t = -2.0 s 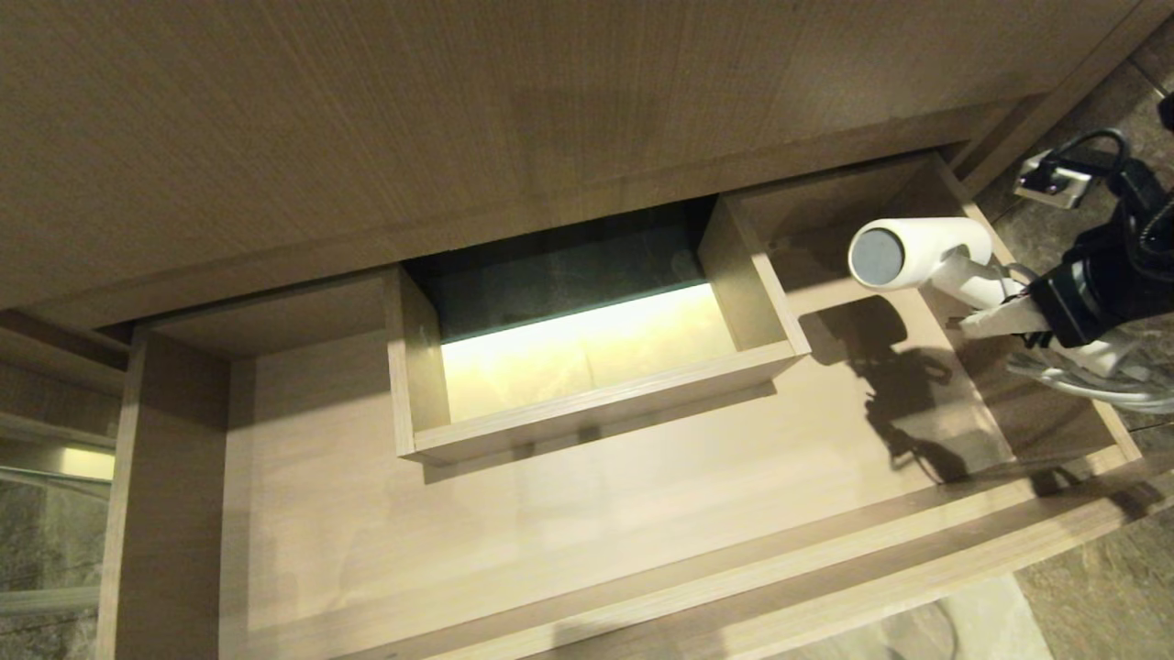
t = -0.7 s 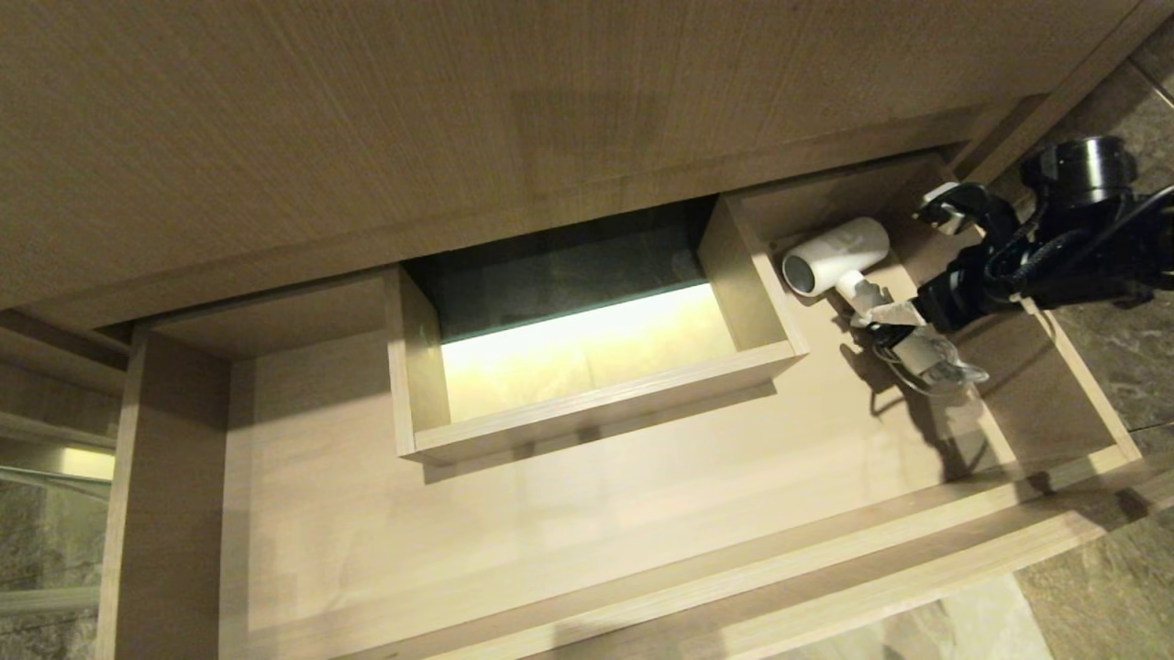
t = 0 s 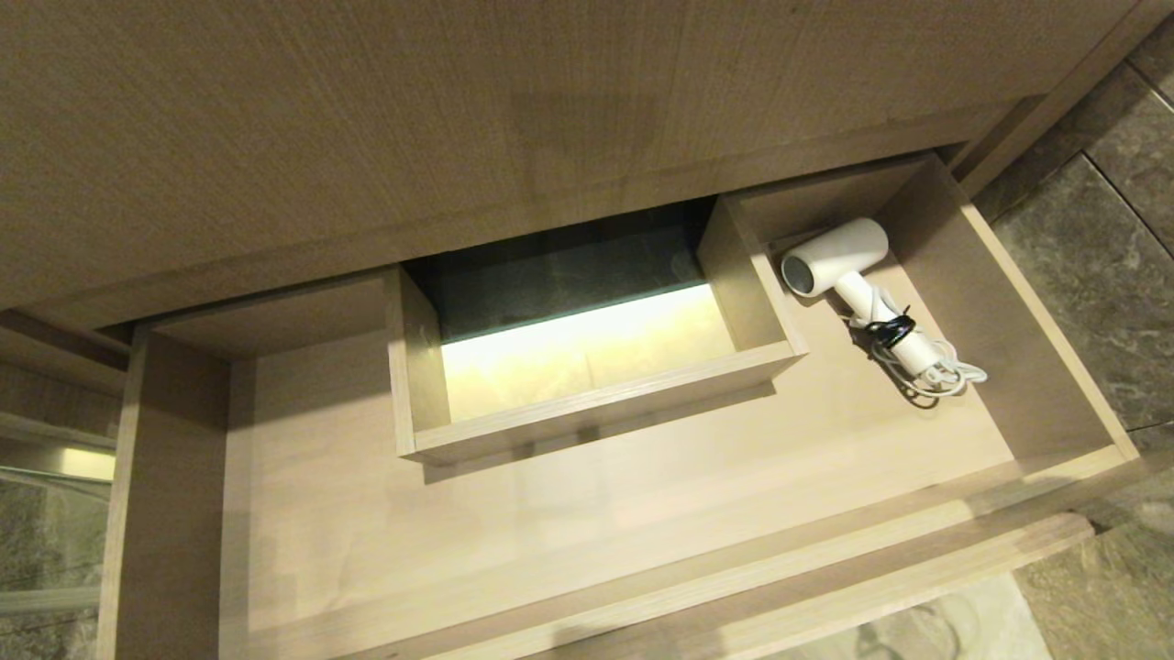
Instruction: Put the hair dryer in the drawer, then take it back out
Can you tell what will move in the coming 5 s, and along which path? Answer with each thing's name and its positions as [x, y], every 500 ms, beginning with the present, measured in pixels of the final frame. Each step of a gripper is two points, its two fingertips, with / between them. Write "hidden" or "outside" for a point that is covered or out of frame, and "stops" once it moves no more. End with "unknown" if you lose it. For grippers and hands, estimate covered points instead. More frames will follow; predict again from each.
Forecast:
white hair dryer: [869, 299] [869, 299] [869, 299] [852, 275] [789, 162] hidden hidden hidden hidden hidden hidden
wooden drawer: [594, 431] [594, 431] [594, 431] [588, 402] [560, 315] [552, 287] [547, 269] stops
robot's right gripper: [1149, 500]/[1152, 498] outside [1130, 566]/[1133, 564] [1077, 462]/[1080, 460] [1052, 253]/[1055, 253] [1087, 392]/[1090, 391] [1159, 459]/[1162, 458] outside outside outside outside

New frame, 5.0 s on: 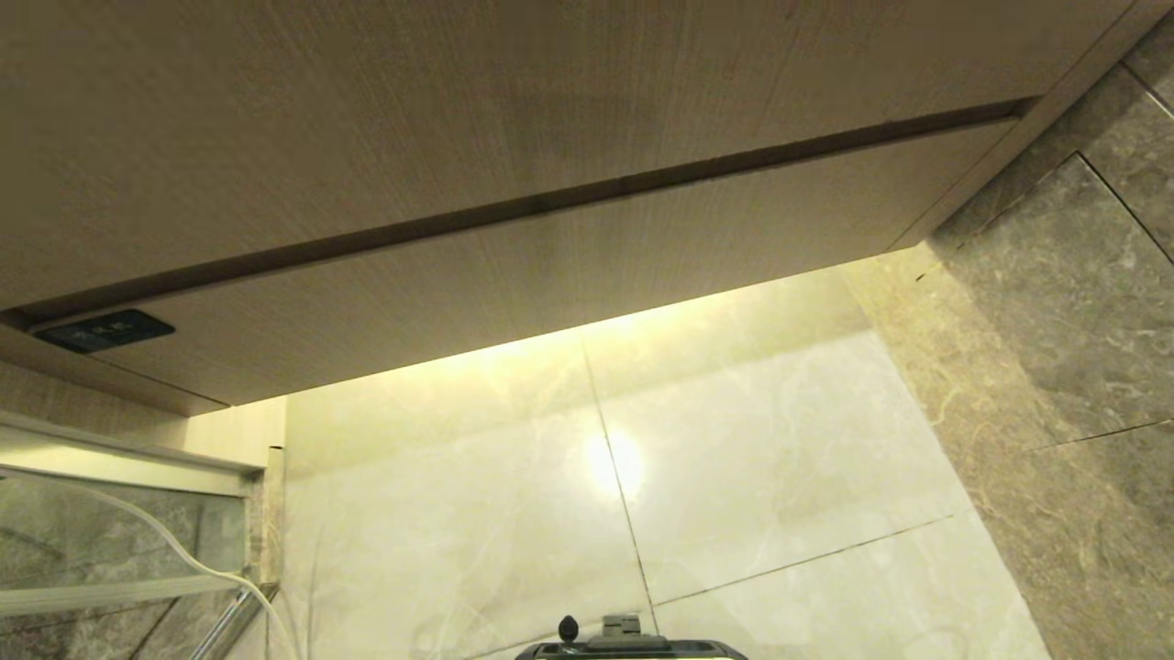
robot's right gripper: outside outside outside outside outside [1078, 219]/[1080, 218] [816, 274]/[817, 272] [787, 317]/[809, 275] [789, 271]/[835, 189] [768, 304]/[799, 198] [749, 263]/[783, 156]

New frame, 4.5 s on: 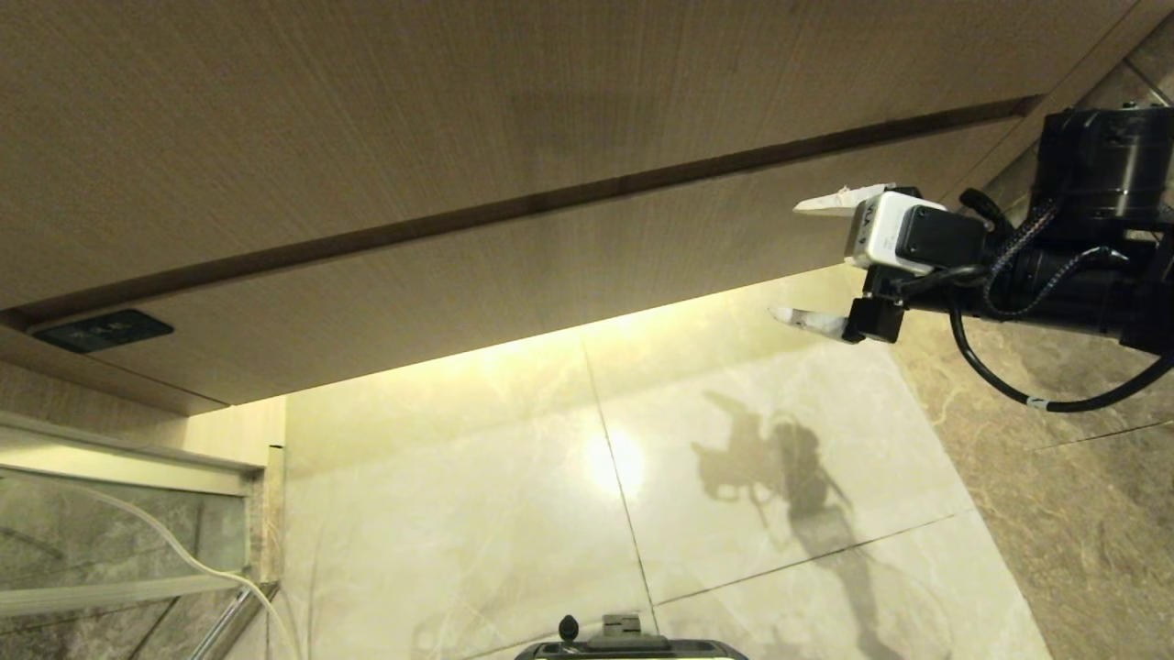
white hair dryer: hidden hidden hidden hidden hidden hidden hidden [794, 171] [819, 216] [838, 250] [851, 273]
wooden drawer: [547, 268] [547, 268] [547, 268] [547, 268] [547, 269] [550, 280] [555, 300] [561, 323] [572, 353] [581, 379] [588, 404]
robot's right gripper: [769, 303]/[800, 198] [750, 263]/[784, 156] [738, 256]/[771, 153] [730, 255]/[762, 155] [737, 278]/[764, 185] [769, 306]/[793, 216] [786, 321]/[811, 234] [833, 385]/[851, 290] [920, 448]/[940, 332] [1127, 640]/[1154, 516] outside

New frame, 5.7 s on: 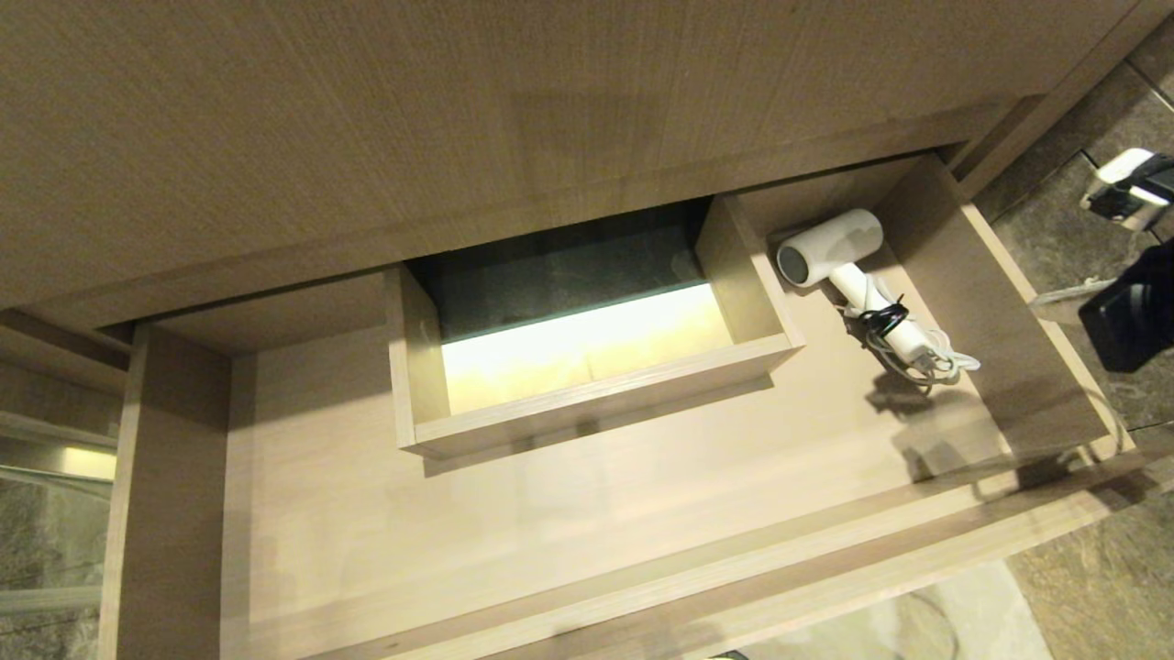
white hair dryer: [864, 292] [864, 292] [864, 292] [864, 292] [864, 292] [868, 290] [902, 279] [942, 267] [1042, 260] [1150, 311] [1172, 391]
robot's right gripper: [1041, 299]/[1043, 297] [941, 285]/[943, 284] [891, 296]/[931, 278] [857, 304]/[909, 280] [835, 310]/[890, 283] [845, 308]/[873, 292] [867, 296]/[895, 279] [917, 276]/[945, 259] [1016, 277]/[1053, 255] [1170, 347]/outside outside

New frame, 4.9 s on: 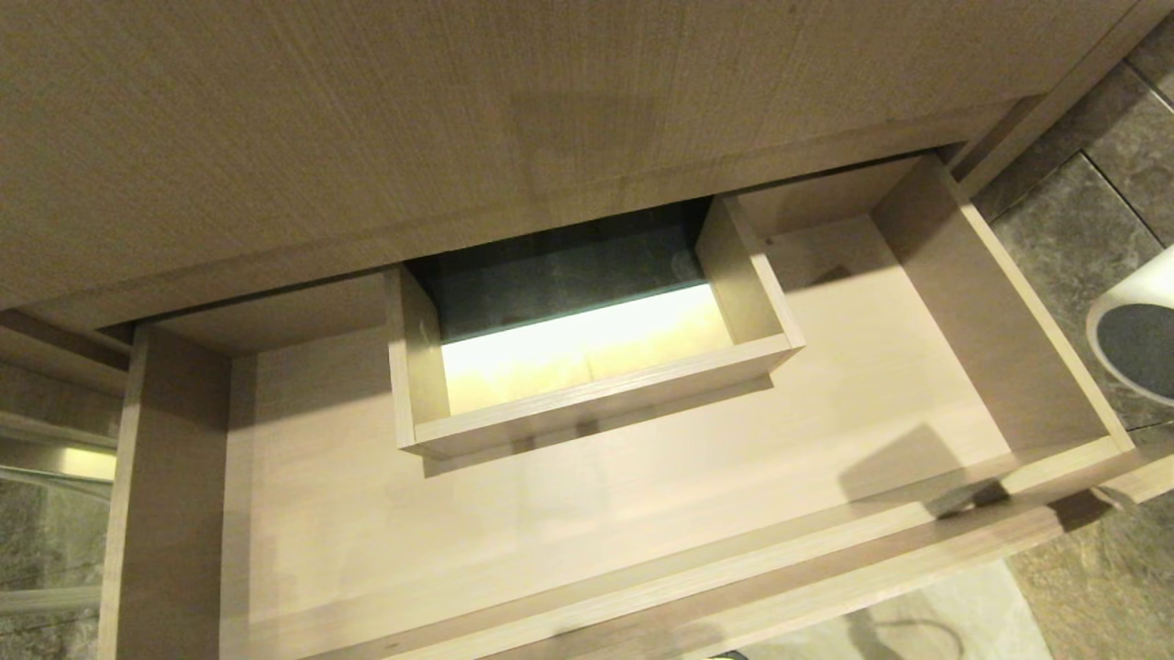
white hair dryer: [1172, 385] [1172, 415] [1172, 422] hidden hidden hidden hidden hidden [1172, 106] [1132, 113] [1075, 121]
wooden drawer: [593, 425] [594, 428] [598, 438] [600, 448] [602, 459] [605, 467] [607, 494] [610, 531] [612, 568] [613, 580] [613, 583]
robot's right gripper: outside outside outside outside outside outside outside outside outside outside [1025, 145]/[1051, 112]

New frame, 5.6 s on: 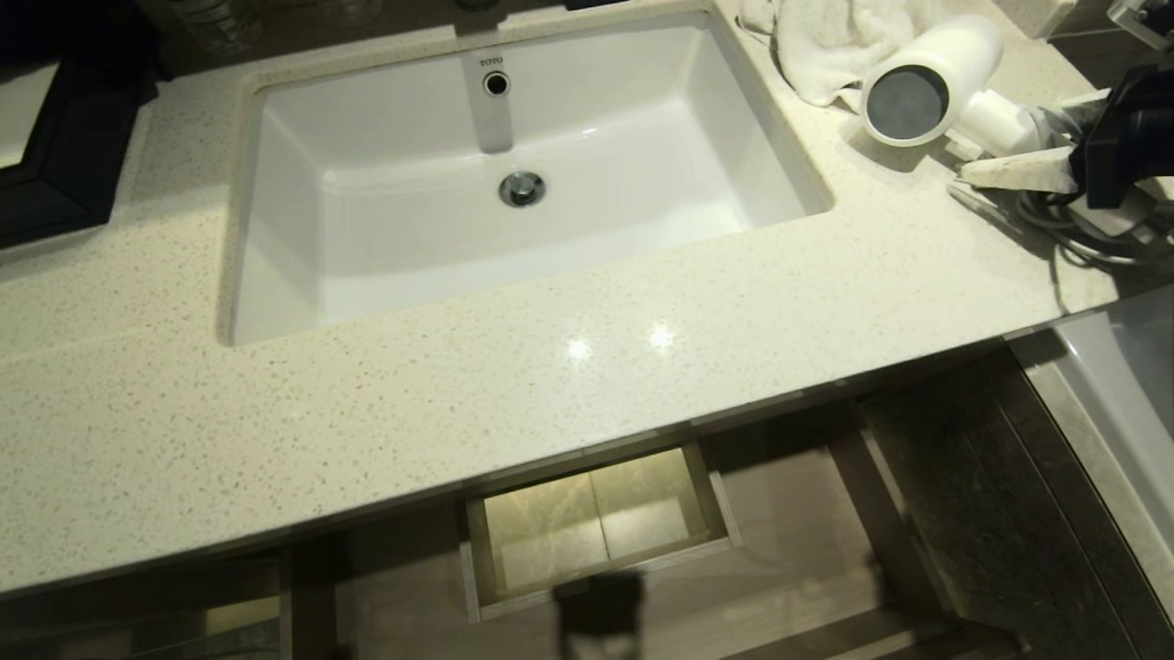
white hair dryer: [1007, 132] [1004, 134] [1002, 136] [1002, 136] [992, 116] [962, 73] [929, 25] [898, 0] [926, 0] [1030, 0] [1064, 0]
wooden drawer: [613, 587] [613, 587] [613, 587] [613, 587] [613, 574] [610, 533] [607, 488] [603, 444] [600, 412] [600, 397] [602, 391]
robot's right gripper: [967, 167]/[1005, 118] [1006, 171]/[1060, 97] [1056, 157]/[1123, 65] outside outside outside outside outside outside outside outside

